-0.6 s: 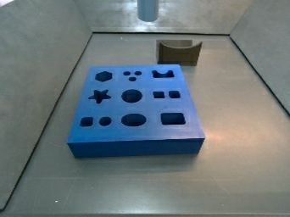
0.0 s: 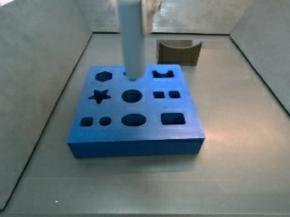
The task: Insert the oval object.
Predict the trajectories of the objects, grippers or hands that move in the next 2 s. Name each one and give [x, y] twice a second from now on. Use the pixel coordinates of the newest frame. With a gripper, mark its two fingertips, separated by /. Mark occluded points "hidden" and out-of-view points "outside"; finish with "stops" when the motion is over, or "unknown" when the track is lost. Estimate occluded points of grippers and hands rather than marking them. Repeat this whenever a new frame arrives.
light blue oval peg: [132, 39] [128, 70] [124, 94] [127, 96] [130, 100]
robot gripper: [147, 32]/[121, 26] [140, 68]/[118, 60] [134, 97]/[118, 86] [130, 100]/[125, 87] [130, 105]/[129, 91]

